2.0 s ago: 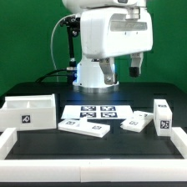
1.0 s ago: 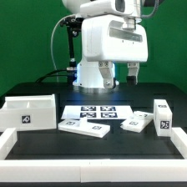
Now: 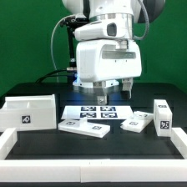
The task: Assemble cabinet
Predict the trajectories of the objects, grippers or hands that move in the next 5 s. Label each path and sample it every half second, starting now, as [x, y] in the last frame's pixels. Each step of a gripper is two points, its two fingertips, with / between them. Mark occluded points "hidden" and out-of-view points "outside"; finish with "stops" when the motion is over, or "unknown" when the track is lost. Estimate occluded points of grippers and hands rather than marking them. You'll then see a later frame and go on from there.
white cabinet door panel with handle: [137, 121] [137, 121] [137, 121] [137, 121] [137, 121] [137, 121] [137, 121] [137, 122] [132, 118] [125, 117] [118, 117]
gripper: [105, 105]/[123, 100] [107, 113]/[128, 105] [118, 114]/[131, 106] [119, 116]/[130, 107] [126, 115]/[138, 105] [125, 120]/[136, 110] [133, 123]/[144, 113] [137, 123]/[142, 118] [137, 118]/[138, 117] [121, 114]/[122, 113] [121, 115]/[121, 114]

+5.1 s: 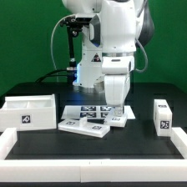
white rectangular cabinet top block: [162, 117] [162, 117] [162, 117] [162, 117] [162, 117] [162, 117] [162, 117] [162, 117] [162, 117] [162, 117] [160, 112]
gripper: [120, 115]/[120, 114] [119, 115]/[120, 115] [117, 116]/[117, 113] [108, 114]/[106, 106] [114, 110]/[116, 103] [123, 99]/[133, 93] [135, 94]/[158, 91] [137, 95]/[162, 91] [149, 109]/[180, 106] [153, 117]/[179, 114] [155, 106]/[163, 104]

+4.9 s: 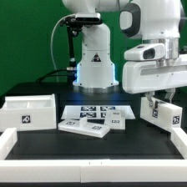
white rectangular cabinet top block: [161, 114] [158, 107] [140, 97] [125, 95] [110, 94] [97, 96] [88, 102] [86, 106] [86, 108] stops
gripper: [157, 109]/[167, 107] [154, 100]/[162, 99] [130, 89]/[136, 87] [123, 89]/[129, 87] [100, 89]/[107, 87] [83, 90]/[91, 87] [83, 96]/[92, 93] [80, 101]/[88, 99] [75, 101]/[95, 94] [76, 87]/[102, 80] [57, 90]/[87, 84]

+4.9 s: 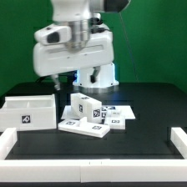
white open cabinet body: [27, 113] [27, 113] [27, 113] [27, 113] [25, 114] [22, 115] [20, 115] [22, 109] [36, 96] [51, 88] [82, 85]
gripper: [64, 88]/[93, 83] [61, 90]/[89, 84] [41, 98]/[72, 92] [33, 107]/[64, 101] [33, 109]/[57, 105] [43, 107]/[48, 107] [43, 108]/[46, 107] [44, 99]/[47, 99] [51, 94]/[54, 94] [56, 80]/[58, 81] [82, 81]/[83, 82]

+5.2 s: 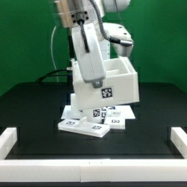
white open cabinet body: [105, 83] [113, 87] [125, 102] [138, 119] [153, 132] [153, 134] [152, 133] [151, 133] [150, 133] [150, 136] [153, 138]
gripper: [98, 84]/[98, 86] [102, 87]/[102, 89] [133, 116]/[133, 118] [134, 126]/[134, 129] [149, 142]/[150, 145] [149, 141]/[150, 145] [150, 142]/[151, 145] [150, 142]/[151, 145] [152, 140]/[153, 143] [152, 143]/[153, 147] [152, 146]/[153, 149]

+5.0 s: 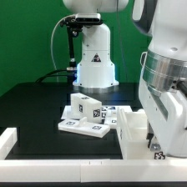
white open cabinet body: [153, 138] [155, 140] [155, 142] [156, 143] [156, 144] stops
gripper: [152, 146]/[153, 149] [153, 147]/[154, 150] [154, 148]/[155, 151] [153, 146]/[156, 155] [144, 115]/[157, 134] [143, 111]/[155, 131] [144, 102]/[157, 120] [146, 100]/[152, 117] [148, 99]/[151, 116] [149, 99]/[160, 114] [149, 106]/[164, 118]

